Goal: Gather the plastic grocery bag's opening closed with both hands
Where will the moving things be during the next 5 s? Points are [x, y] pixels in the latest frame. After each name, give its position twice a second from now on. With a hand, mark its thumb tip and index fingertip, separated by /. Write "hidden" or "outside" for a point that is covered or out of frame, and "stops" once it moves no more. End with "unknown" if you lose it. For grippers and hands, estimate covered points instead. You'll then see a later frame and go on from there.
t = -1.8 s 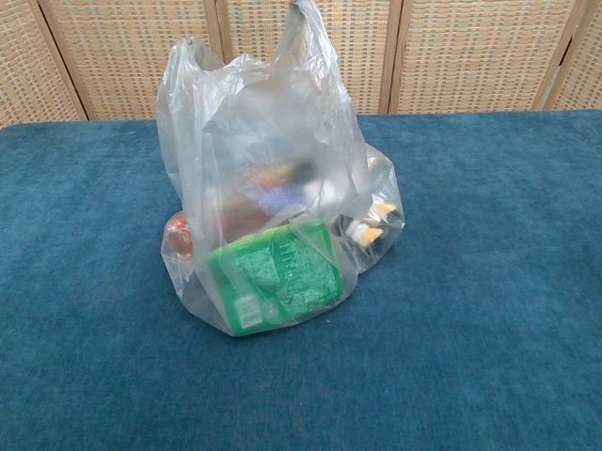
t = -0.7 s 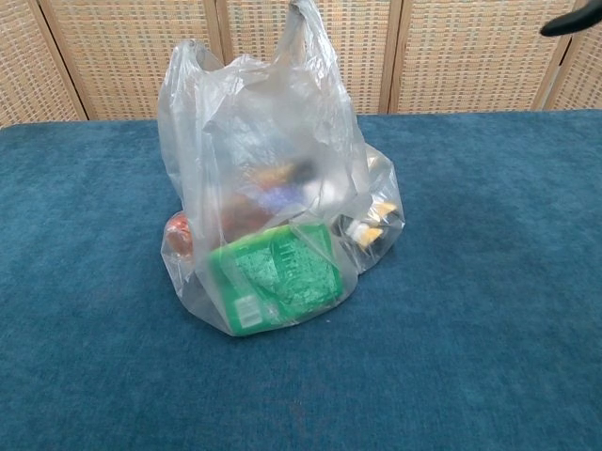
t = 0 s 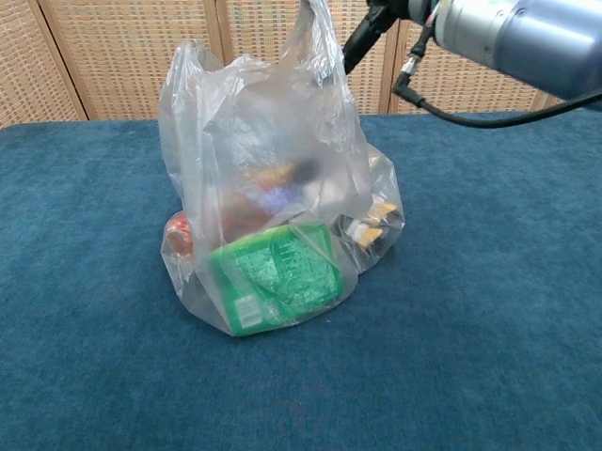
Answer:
translucent plastic grocery bag with groceries: [275, 190] [272, 191] [268, 185] [266, 178] [268, 176] [269, 175] [269, 175] [270, 175] [272, 175] [270, 171] [266, 170]
left robot hand: outside outside outside outside outside [2, 0]/[62, 16] [44, 0]/[131, 38] [93, 0]/[177, 51] [110, 0]/[199, 47] [116, 0]/[230, 10] [91, 0]/[220, 6]
right robot hand: [317, 83]/[287, 0] [231, 47]/[209, 0] [208, 8]/[193, 0] outside outside outside outside outside outside outside outside

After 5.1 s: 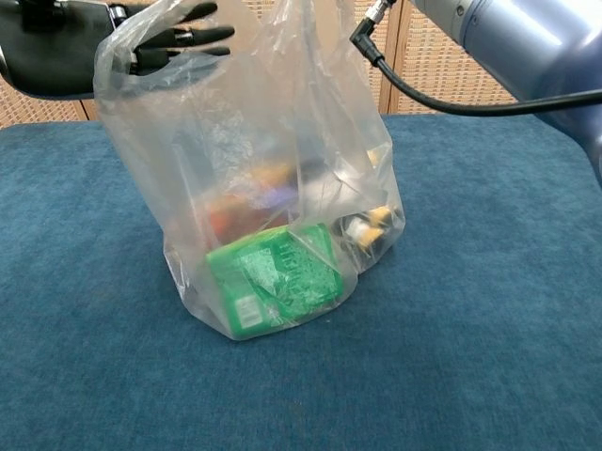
translucent plastic grocery bag with groceries: [265, 170] [270, 170] [269, 169] [270, 168] [271, 168] [275, 167] [277, 165] [291, 159] [299, 162] stops
left robot hand: [85, 0]/[216, 8] [127, 0]/[252, 10] [155, 0]/[271, 0] [187, 0]/[296, 0] [221, 0]/[320, 0] [272, 0]/[362, 0] [311, 0]/[384, 0] [333, 0]/[400, 0] [329, 0]/[413, 0] [325, 0]/[406, 0] [321, 0]/[400, 0]

